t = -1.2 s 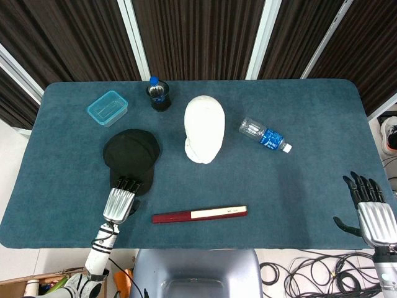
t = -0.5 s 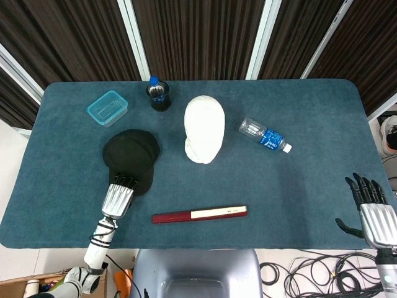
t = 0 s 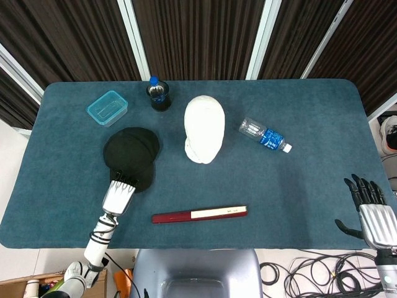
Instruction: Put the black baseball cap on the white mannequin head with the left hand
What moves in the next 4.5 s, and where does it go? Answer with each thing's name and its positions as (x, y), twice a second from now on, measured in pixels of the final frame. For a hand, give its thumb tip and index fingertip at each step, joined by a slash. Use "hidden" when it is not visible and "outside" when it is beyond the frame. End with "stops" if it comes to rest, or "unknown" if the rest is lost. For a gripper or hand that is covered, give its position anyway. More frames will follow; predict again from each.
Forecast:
black baseball cap: (131, 158) (122, 145) (91, 114) (108, 82) (172, 92) (201, 109) (206, 119) (203, 126) (203, 129) (203, 129)
left robot hand: (133, 185)/(138, 181) (118, 175)/(123, 173) (87, 157)/(90, 155) (116, 129)/(120, 126) (173, 136)/(179, 135) (200, 148)/(207, 148) (209, 156)/(215, 151) (201, 166)/(210, 152) (145, 182)/(153, 155) (84, 195)/(80, 157)
right robot hand: (336, 220)/(344, 179) (334, 221)/(342, 180) (333, 222)/(340, 180) (335, 220)/(344, 178) (339, 219)/(349, 177) (343, 219)/(355, 177) (344, 220)/(355, 177) (342, 220)/(353, 178) (339, 221)/(348, 179) (335, 221)/(343, 179)

